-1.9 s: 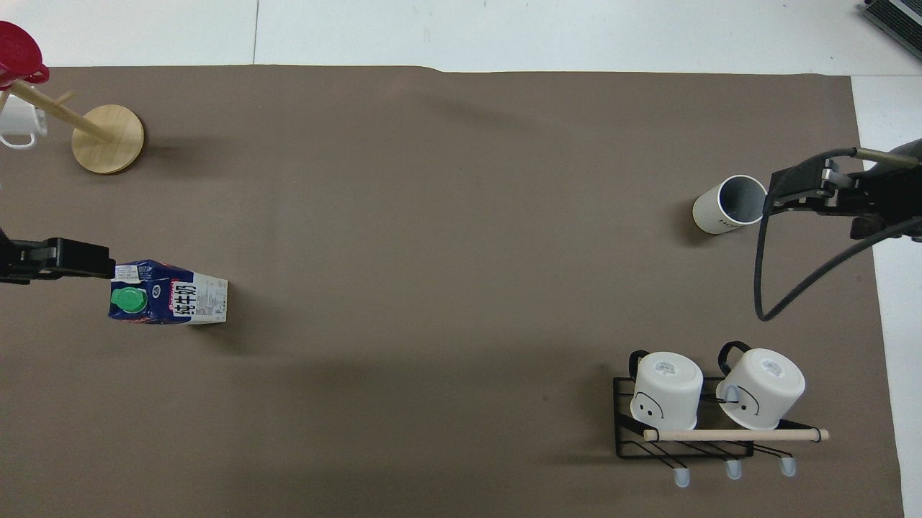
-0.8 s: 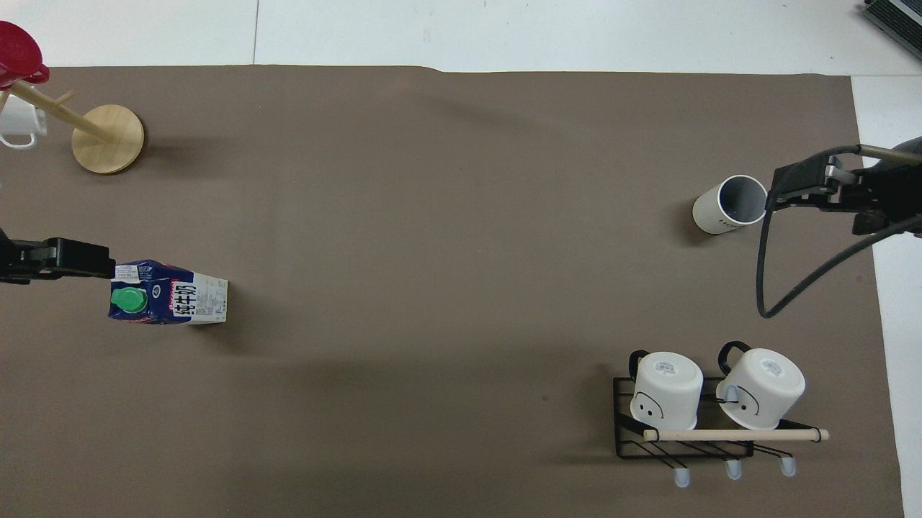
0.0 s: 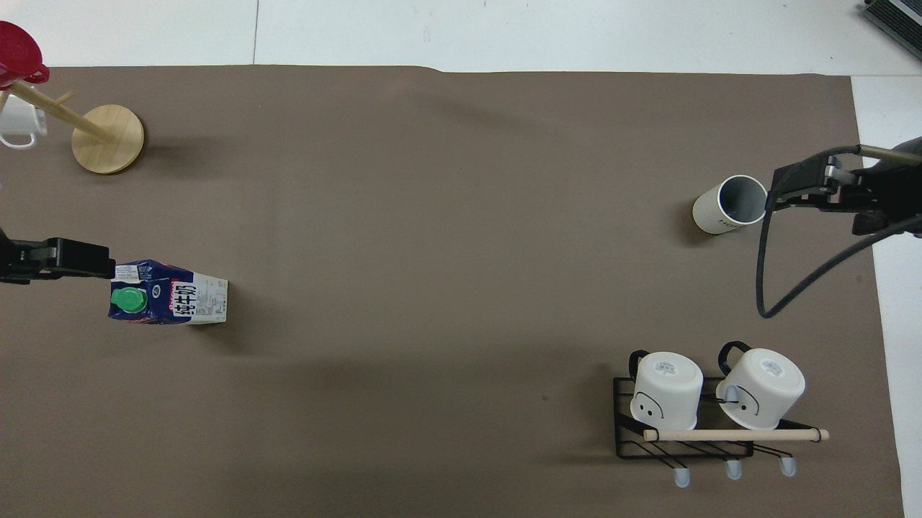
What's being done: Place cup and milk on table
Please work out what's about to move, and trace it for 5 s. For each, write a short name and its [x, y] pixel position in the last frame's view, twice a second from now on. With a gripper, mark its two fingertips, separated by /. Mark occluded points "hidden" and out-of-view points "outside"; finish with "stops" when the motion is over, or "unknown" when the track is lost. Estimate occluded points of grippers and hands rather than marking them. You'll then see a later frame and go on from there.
white cup with grey interior: [730, 204] [730, 204] [730, 204] [730, 204] [730, 204] [730, 204] [730, 204] [731, 204] [733, 199] [733, 187] [708, 176]
robot's right gripper: [855, 223]/[772, 202] [857, 223]/[774, 202] [869, 218]/[785, 200] [885, 205]/[802, 187] [847, 180]/[776, 171] [783, 194]/[725, 192] [752, 197]/[702, 196] [733, 195]/[699, 195] [716, 195]/[713, 195] [725, 180]/[722, 180] [698, 159]/[694, 159]

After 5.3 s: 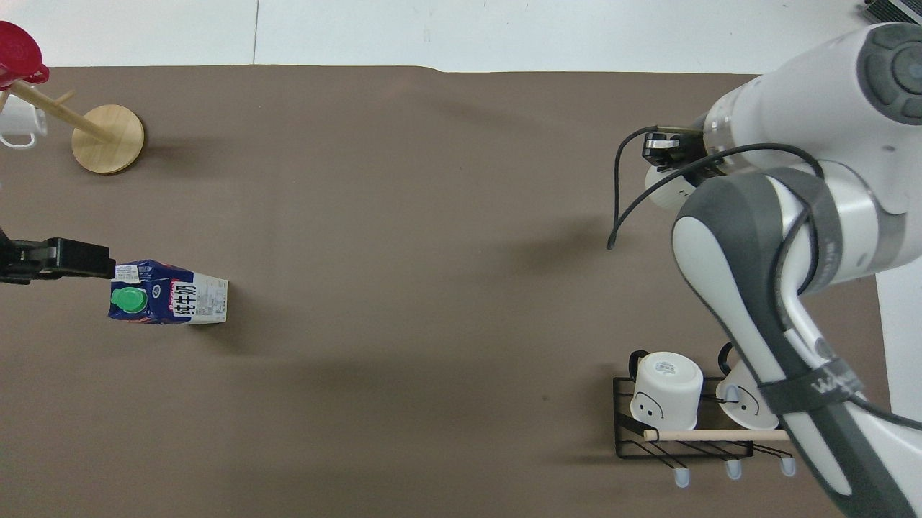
white cup with grey interior: [683, 177] [564, 209] hidden hidden [426, 308] stops
robot's right gripper: [669, 163]/[666, 163] [545, 191]/[542, 190] [449, 240]/[446, 240] [417, 272]/[414, 272] [408, 294]/[406, 294] [424, 294]/[397, 289] [459, 261]/[402, 246] [577, 226]/[513, 202] [755, 203]/[683, 178] [855, 227]/[780, 197] [890, 235]/[804, 211]

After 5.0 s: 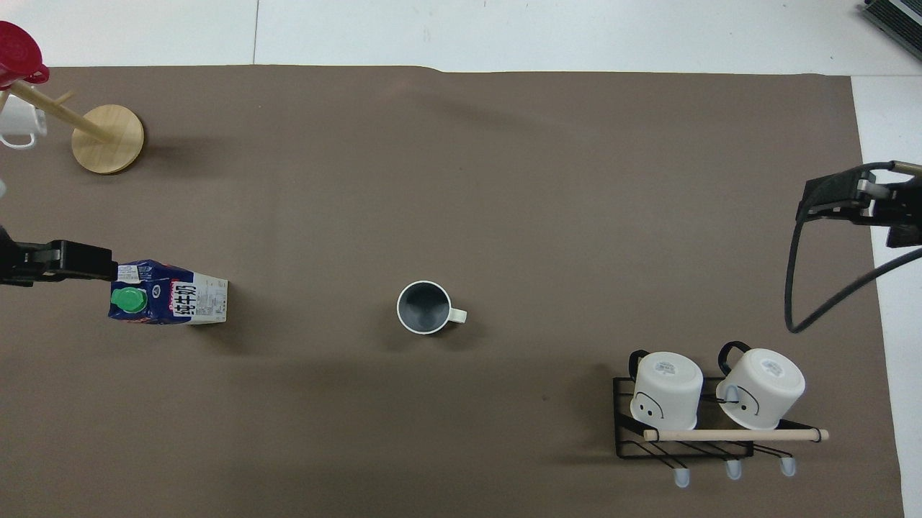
blue and white milk carton: [169, 294] [169, 294] [168, 294] [167, 295] [167, 295] [172, 289] [250, 275] [317, 280] [331, 285] [338, 291] [341, 294]
robot's left gripper: [111, 270]/[32, 277] [152, 285]/[83, 285] [170, 298]/[108, 296] [162, 299]/[134, 298] [161, 299]/[134, 298] [160, 293]/[132, 293] [252, 275]/[224, 278] [317, 279]/[290, 282] [331, 285]/[305, 288] [339, 292]/[313, 295] [357, 294]/[302, 300]

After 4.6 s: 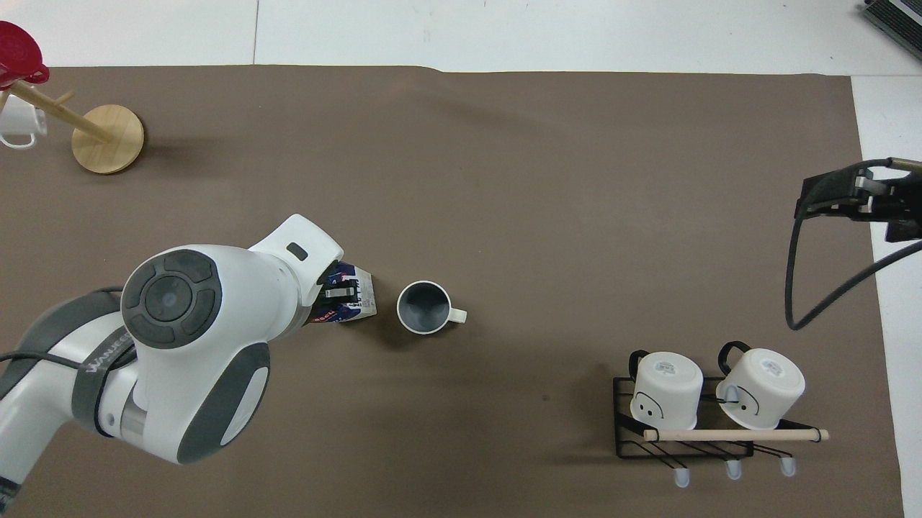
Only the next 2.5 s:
robot's left gripper: [341, 292]/[311, 295] [357, 295]/[295, 302] [322, 296]/[248, 305] [198, 308]/[116, 312] [133, 313]/[48, 313] [124, 314]/[39, 313]

